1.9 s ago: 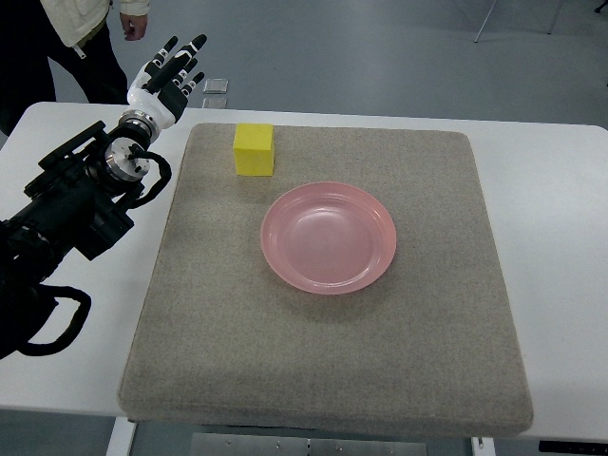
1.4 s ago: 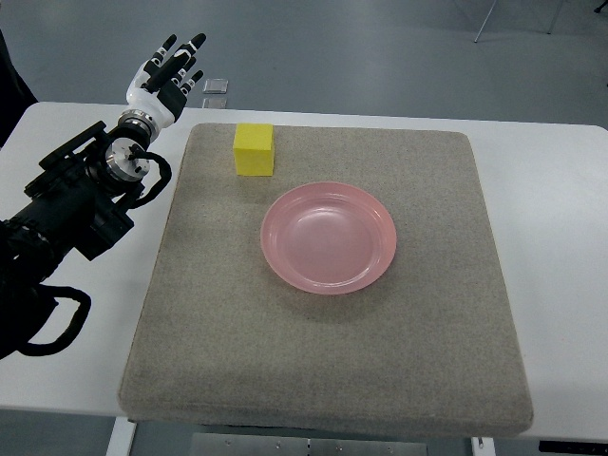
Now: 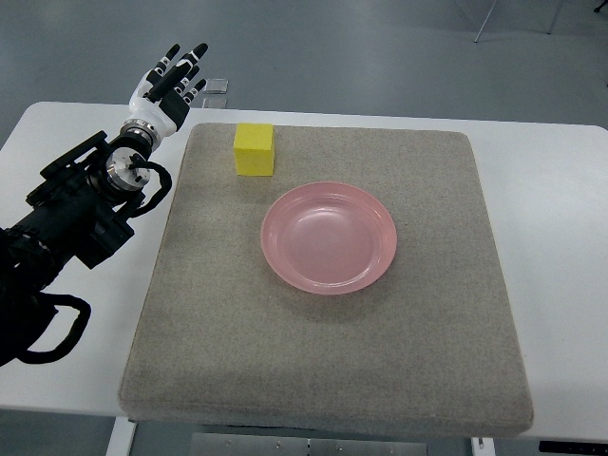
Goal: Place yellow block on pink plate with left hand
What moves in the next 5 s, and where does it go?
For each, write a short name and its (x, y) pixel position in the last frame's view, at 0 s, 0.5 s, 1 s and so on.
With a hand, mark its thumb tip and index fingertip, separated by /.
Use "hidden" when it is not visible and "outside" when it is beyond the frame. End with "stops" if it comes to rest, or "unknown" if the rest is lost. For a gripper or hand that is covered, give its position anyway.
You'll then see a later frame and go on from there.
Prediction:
yellow block: (254, 149) (254, 149) (254, 149) (254, 149) (254, 149) (254, 149) (254, 149) (254, 149) (256, 151) (271, 148) (285, 145)
black and white robot hand: (205, 45)/(178, 46) (209, 45)/(181, 45) (234, 18)/(201, 8) (261, 61)/(242, 21) (271, 110)/(269, 49) (257, 140)/(270, 80) (243, 170)/(271, 111) (249, 173)/(275, 117) (252, 175)/(276, 127) (269, 169)/(291, 126) (286, 163)/(306, 124)

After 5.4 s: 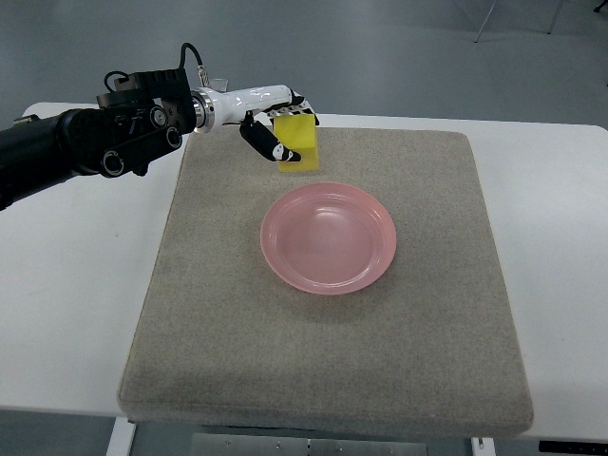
yellow block: (296, 142) (326, 178) (326, 207) (323, 219) stops
black and white robot hand: (299, 159)/(317, 123) (325, 195)/(351, 160) (324, 222)/(351, 190) (321, 234)/(349, 202) (318, 240)/(353, 196) (317, 235)/(357, 181) (302, 199)/(336, 140) (259, 149)/(277, 87) (227, 115)/(227, 52) (223, 98)/(206, 41) (213, 94)/(185, 52)

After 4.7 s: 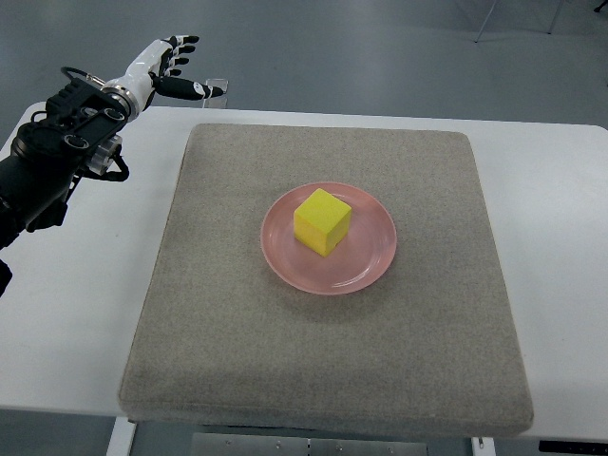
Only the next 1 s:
black and white robot hand: (222, 92)/(198, 39) (207, 95)/(177, 60) (204, 78)/(177, 55)

